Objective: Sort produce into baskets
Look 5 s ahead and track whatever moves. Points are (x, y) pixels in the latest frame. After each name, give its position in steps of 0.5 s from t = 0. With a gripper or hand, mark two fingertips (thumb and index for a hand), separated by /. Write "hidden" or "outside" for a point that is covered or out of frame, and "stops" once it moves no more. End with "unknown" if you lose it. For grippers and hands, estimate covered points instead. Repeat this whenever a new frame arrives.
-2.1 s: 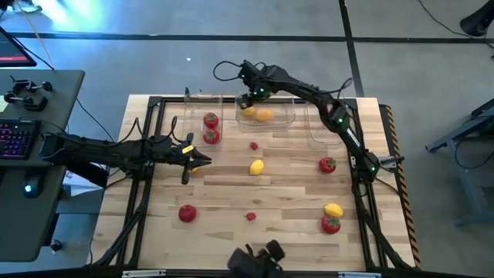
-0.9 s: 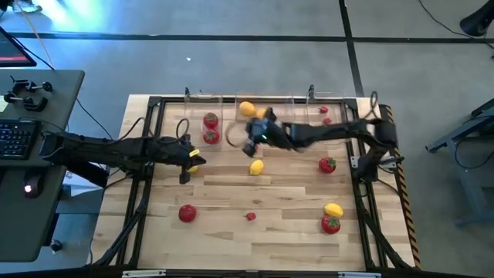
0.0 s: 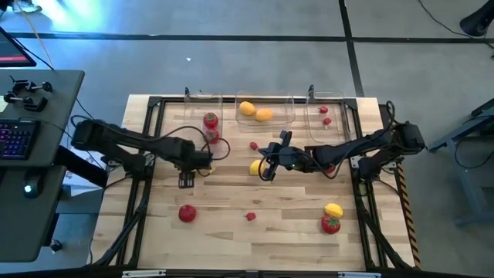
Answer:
human hand: outside outside outside outside outside outside (222, 274)/(223, 263) (225, 274)/(224, 262) (229, 273)/(225, 262) (234, 273)/(229, 263) (234, 273)/(234, 264)
robot's left gripper: (190, 162)/(190, 173) (190, 161)/(190, 173) (193, 164)/(193, 174) (214, 153)/(214, 162) (239, 115)/(241, 124) (249, 108)/(250, 116) (247, 112)/(248, 120) (248, 109)/(249, 119) (249, 109)/(250, 120) (253, 110)/(254, 121) (261, 101)/(262, 111)
robot's right gripper: (258, 150)/(258, 150) (258, 150)/(258, 150) (258, 151)/(258, 151) (261, 155)/(261, 155) (267, 153)/(267, 153) (267, 154)/(267, 154) (267, 154)/(267, 154) (268, 154)/(268, 154) (269, 153)/(269, 153) stops

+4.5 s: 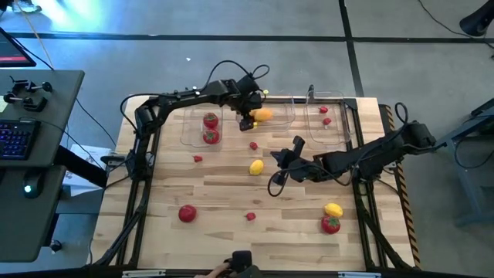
robot's left gripper: (253, 110)/(254, 121) (261, 101)/(262, 111) (267, 99)/(268, 102) (258, 104)/(259, 105) (236, 134)/(236, 135) (226, 147)/(226, 149) stops
robot's right gripper: (271, 152)/(271, 152) (272, 153)/(272, 153) (273, 151)/(273, 151) (270, 153)/(270, 153) (266, 167)/(266, 166) (256, 153)/(261, 145) (251, 148)/(257, 139) (252, 146)/(255, 141) (252, 144)/(253, 143) (303, 113)/(305, 112) (318, 115)/(320, 115)

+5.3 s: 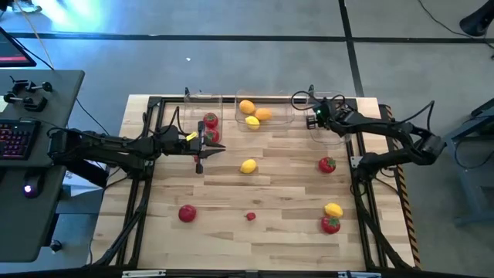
red tomato: (327, 164) (327, 164) (327, 164) (327, 164) (327, 164) (327, 164) (317, 163) (292, 160) (254, 151) (224, 137) (204, 127)
robot's left gripper: (226, 148)/(226, 149) (226, 148)/(226, 149) (226, 148)/(226, 149) (226, 148)/(226, 149) (226, 148)/(226, 149) (226, 148)/(226, 149) (226, 148)/(226, 149) (222, 148)/(222, 148) (208, 138)/(208, 138) (200, 131)/(200, 131) (194, 130)/(194, 130)
robot's right gripper: (321, 118)/(323, 117) (323, 119)/(326, 119) (320, 114)/(331, 111) (313, 147)/(323, 140) (324, 170)/(337, 161) (322, 169)/(334, 161) (322, 167)/(331, 161) (295, 166)/(303, 160) (252, 156)/(257, 148) (221, 145)/(226, 136) (203, 133)/(208, 123)

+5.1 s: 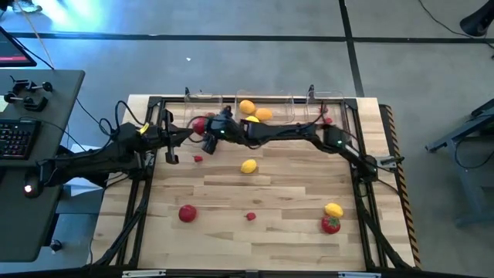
red tomato: (200, 125) (199, 129) (197, 133) (194, 138) stops
robot's right gripper: (201, 132)/(206, 123) (196, 135)/(201, 126) (198, 138)/(203, 128) (198, 136)/(204, 124) (202, 130)/(203, 129) (203, 139)/(203, 138) (208, 154)/(208, 154) (217, 168)/(217, 168) (246, 177)/(246, 177) (300, 193)/(300, 193) (320, 214)/(324, 207)

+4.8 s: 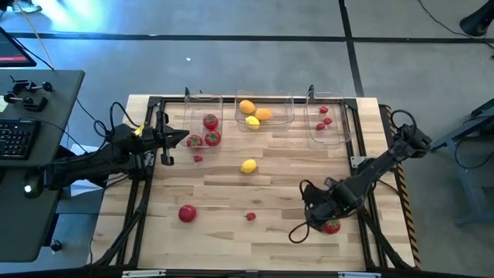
robot's left gripper: (189, 132)/(189, 132) (189, 132)/(189, 132) (189, 132)/(189, 132) (189, 132)/(189, 132) (189, 131)/(189, 131) (190, 132)/(190, 132) (193, 133)/(193, 133) (195, 133)/(195, 133) (197, 134)/(197, 134) (199, 137)/(199, 137) (203, 144)/(203, 144)
robot's right gripper: (315, 207)/(316, 206) (329, 216)/(334, 203) (332, 217)/(336, 204) (333, 213)/(336, 204) (289, 175)/(293, 166) (271, 113)/(277, 107) (271, 109)/(277, 104) (272, 111)/(279, 105) (271, 114)/(281, 104) (263, 107)/(264, 105) (265, 118)/(265, 118)

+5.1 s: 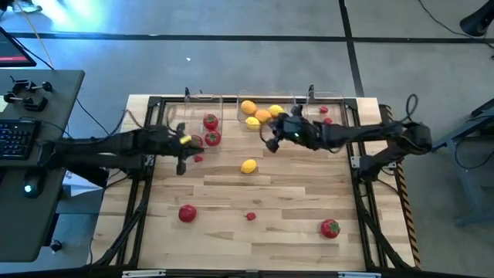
clear plastic basket: (202, 123) (202, 123) (202, 123) (202, 123) (202, 123) (202, 123) (203, 122) (203, 121) (205, 119) (209, 122) (212, 124)
red tomato: (211, 122) (211, 122) (211, 122) (211, 122) (211, 122) (210, 121) (210, 120) (211, 119) (212, 118) (217, 124) (221, 128)
robot's left gripper: (204, 150)/(204, 150) (198, 162)/(198, 162) (198, 158)/(198, 164) (198, 157)/(199, 163) (197, 160)/(197, 164) (200, 172)/(199, 172) (191, 159)/(192, 166) (191, 153)/(193, 162) (190, 155)/(192, 164) (191, 162)/(192, 164) (193, 168)/(193, 169)
robot's right gripper: (267, 123)/(267, 122) (271, 131)/(271, 131) (272, 131)/(272, 131) (271, 131)/(271, 131) (271, 131)/(271, 131) (271, 133)/(271, 133) (271, 134)/(271, 134) (270, 134)/(270, 134) (270, 135)/(270, 135) (271, 136)/(271, 136) (271, 142)/(271, 142)

